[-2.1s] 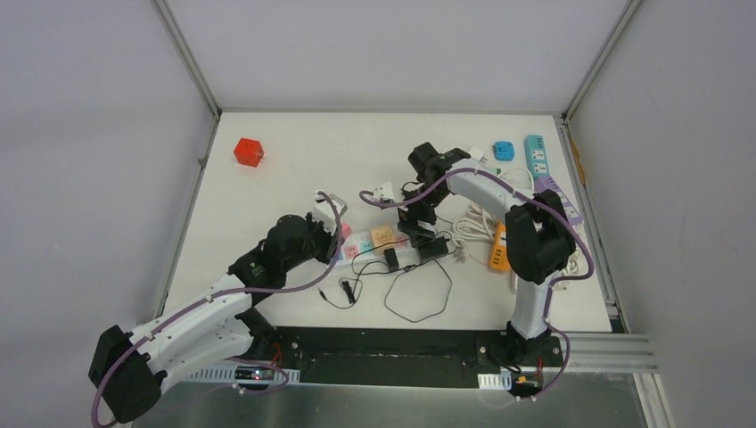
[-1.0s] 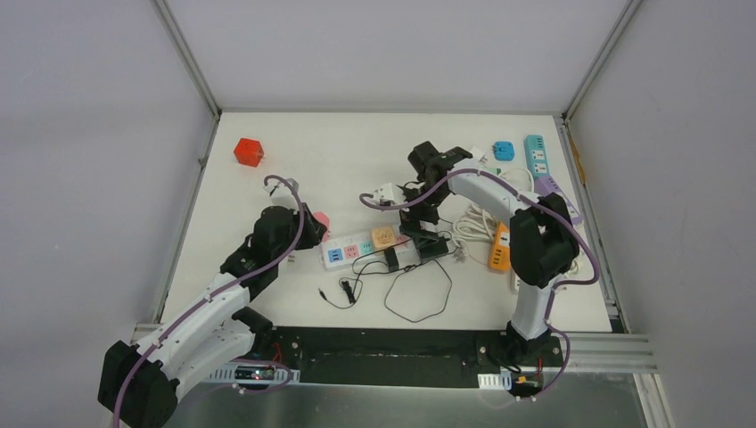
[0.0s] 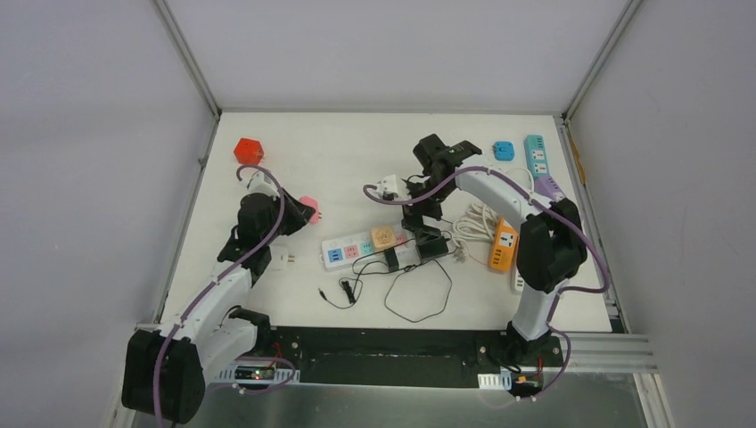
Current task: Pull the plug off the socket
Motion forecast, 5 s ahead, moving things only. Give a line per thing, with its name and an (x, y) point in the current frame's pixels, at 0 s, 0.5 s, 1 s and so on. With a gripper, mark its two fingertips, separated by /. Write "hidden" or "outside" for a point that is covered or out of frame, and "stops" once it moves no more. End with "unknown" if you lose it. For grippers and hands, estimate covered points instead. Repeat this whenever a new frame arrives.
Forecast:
pink plug: (307, 209) (273, 195) (257, 195) (254, 189) (252, 186) (250, 187) hidden (250, 187) stops
robot's left gripper: (313, 205)/(314, 205) (276, 187)/(276, 186) (257, 186)/(257, 186) (254, 183)/(256, 176) (240, 190)/(244, 165) (234, 185)/(242, 160) (261, 180)/(275, 164) (325, 208)/(347, 213) (338, 213)/(363, 232) (341, 214)/(362, 240) (355, 223)/(367, 251)
robot's right gripper: (418, 243)/(414, 214) (421, 236)/(418, 206) (421, 237)/(419, 206) (420, 236)/(418, 205) (421, 236)/(419, 205) (421, 238)/(420, 207) (424, 238)/(426, 208) (427, 235)/(430, 209) (429, 239)/(431, 214) stops

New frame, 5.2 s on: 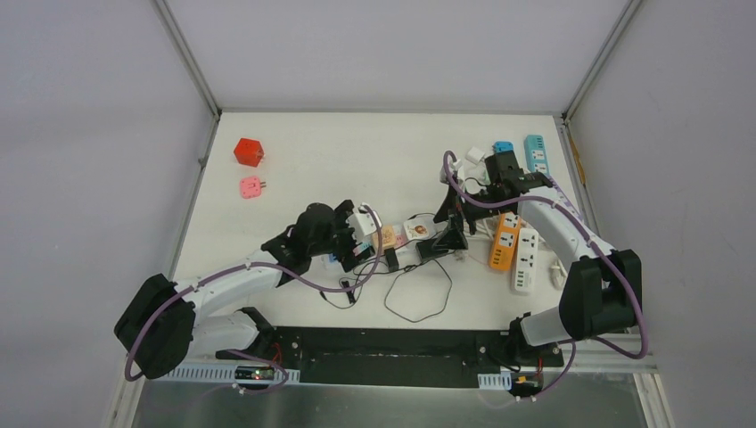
white power strip with coloured sockets: (385, 246) (385, 246) (385, 246) (385, 246) (383, 239) (377, 228) stops
small black plug with cable: (392, 259) (392, 259) (392, 259) (392, 259) (394, 248) (392, 231) (391, 224) stops
large black adapter: (432, 248) (432, 248) (432, 248) (432, 248) (427, 230) (415, 204) (408, 193) (408, 192) hidden hidden hidden
beige cube adapter: (383, 238) (383, 238) (383, 238) (383, 238) (381, 229) (375, 217) stops
white cube adapter with picture: (416, 229) (416, 229) (416, 229) (416, 229) (409, 215) (396, 196) (388, 188) stops
robot's left gripper: (363, 220)/(372, 249) (372, 223)/(380, 251) (379, 220)/(387, 248) (384, 229)/(387, 243) (381, 226)/(387, 241) (367, 213)/(380, 222) (368, 212)/(382, 219) (371, 214)/(385, 220) (375, 216)/(389, 222) (376, 217)/(390, 222) (371, 221)/(386, 226)
robot's right gripper: (433, 246)/(434, 221) (434, 248)/(434, 223) (434, 248)/(434, 223) (435, 249)/(434, 225) (435, 249)/(434, 224) (429, 242)/(431, 219) (410, 237)/(417, 216) (395, 234)/(408, 218) (390, 235)/(400, 220) stops

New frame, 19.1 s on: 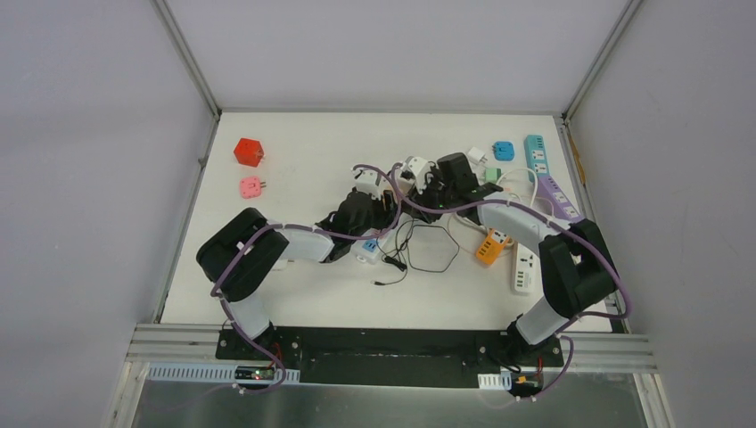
small black plug with cable: (410, 208) (412, 211) (414, 214) (416, 214) (423, 207) (428, 201) (429, 199) stops
beige cube adapter: (395, 196) (391, 195) (388, 194) (386, 194) (381, 200) stops
white cube adapter with picture: (411, 175) (407, 173) (404, 171) (402, 170) (397, 176) stops
robot's left gripper: (380, 205)/(393, 206) (381, 204)/(395, 205) (376, 201)/(390, 202) (374, 201)/(389, 202) (366, 206)/(386, 207) (350, 216)/(375, 217) (326, 216)/(353, 216) (320, 220)/(349, 219) (339, 225)/(362, 225) (370, 221)/(383, 220) (400, 208)/(408, 202)
robot's right gripper: (411, 215)/(415, 209) (414, 215)/(418, 209) (415, 223)/(419, 217) (419, 221)/(422, 216) (429, 210)/(432, 205) (431, 209)/(434, 203) (432, 207)/(435, 201) stops

